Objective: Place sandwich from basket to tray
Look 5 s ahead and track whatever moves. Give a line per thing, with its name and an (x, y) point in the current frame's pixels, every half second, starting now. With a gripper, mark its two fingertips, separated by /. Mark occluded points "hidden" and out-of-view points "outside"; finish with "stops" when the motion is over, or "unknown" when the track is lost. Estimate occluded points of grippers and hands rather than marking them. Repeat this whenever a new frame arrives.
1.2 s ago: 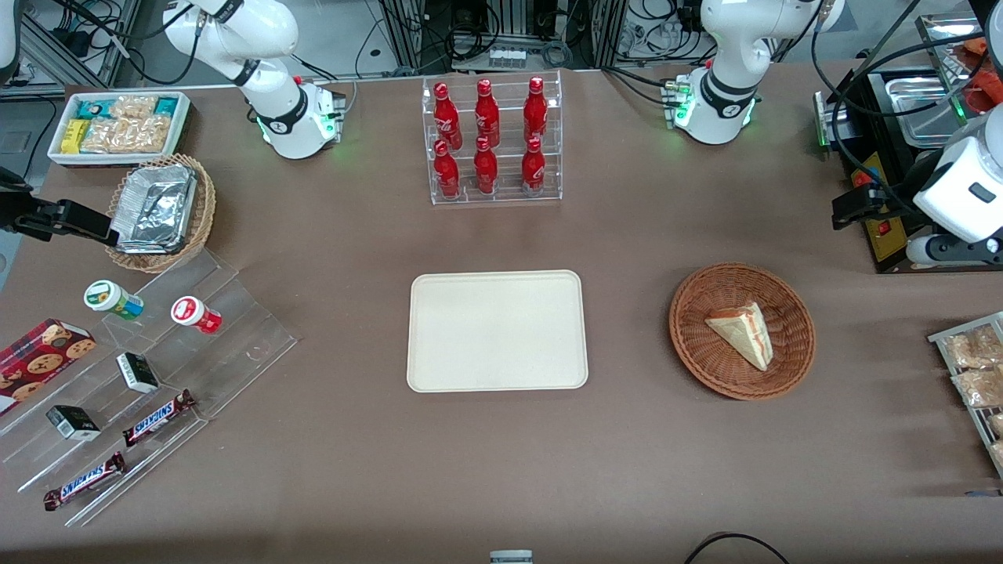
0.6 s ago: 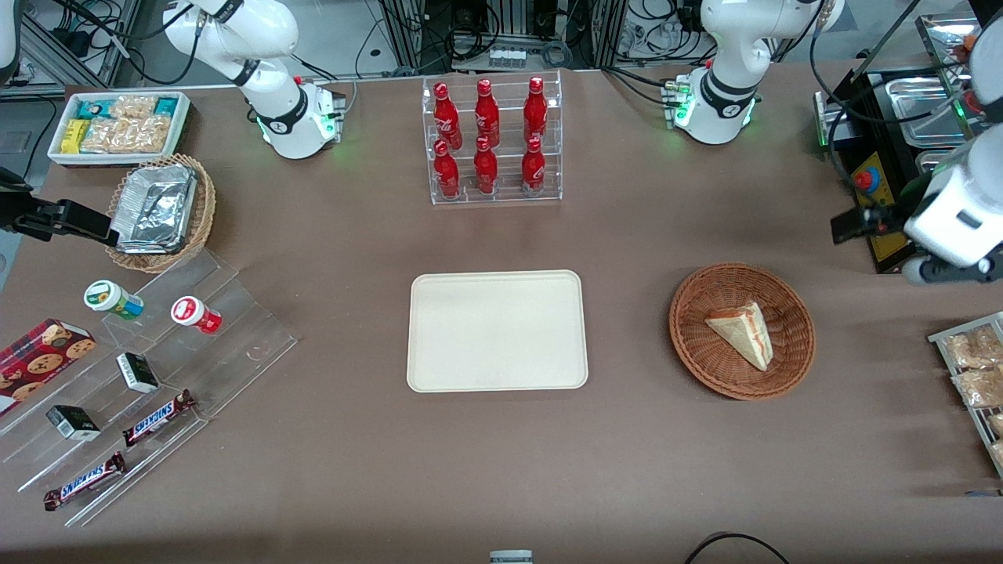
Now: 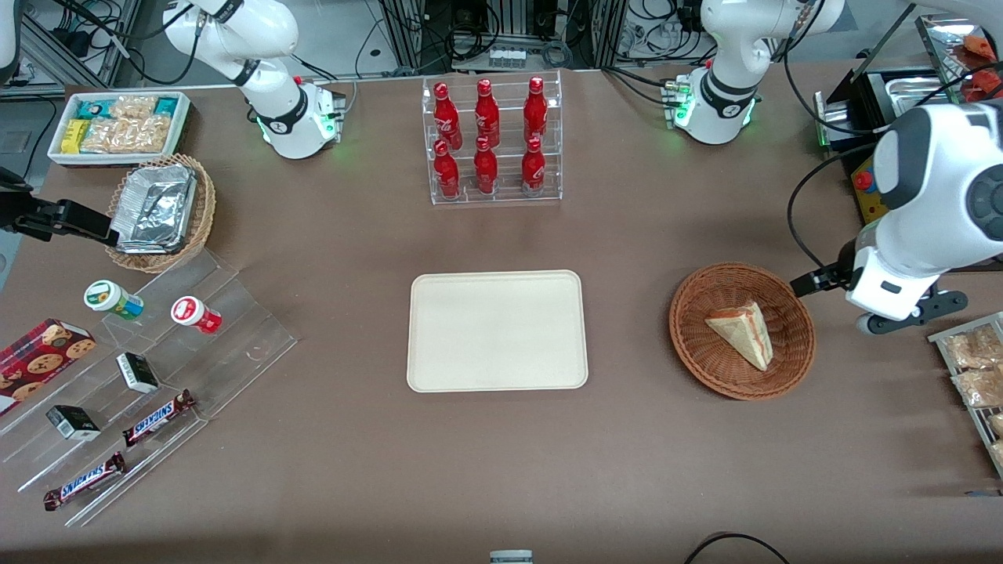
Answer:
triangular sandwich: (743, 334) (743, 334) (743, 334) (743, 334) (743, 334) (737, 333) (724, 331) (636, 309) (544, 321) (520, 327) (496, 333)
gripper: (800, 290)/(852, 273) (777, 309)/(812, 283) (758, 320)/(785, 292) (735, 329)/(762, 303) (731, 328)/(756, 304) (741, 328)/(747, 321) (722, 315)/(730, 309) (635, 288)/(646, 284) (535, 287)/(547, 285) (494, 306)/(504, 305) (486, 314)/(502, 313)

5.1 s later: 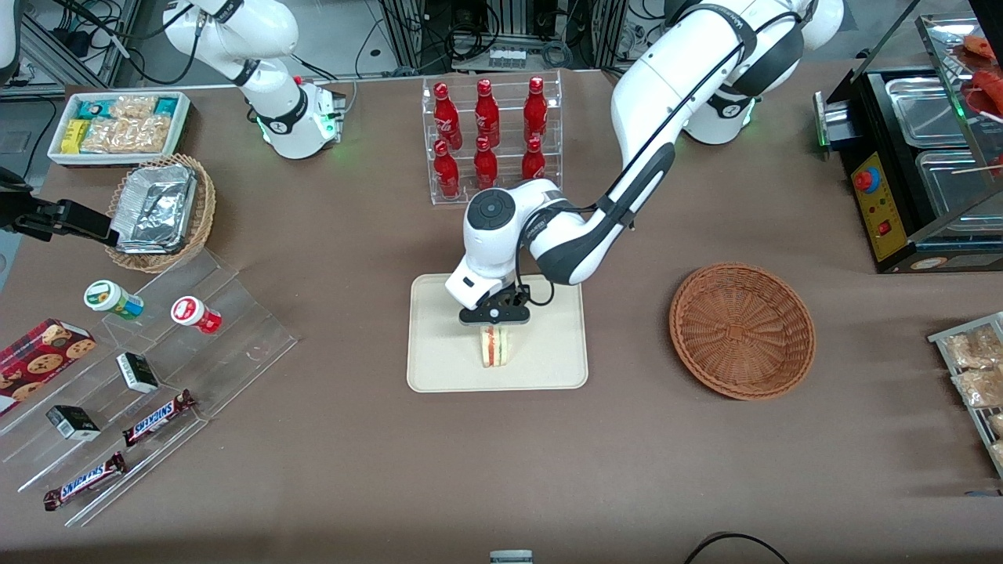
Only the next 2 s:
gripper: (483, 315)/(504, 315) (491, 320)/(537, 313) (578, 293)/(632, 278) (681, 283)/(740, 271) (791, 267)/(855, 261)

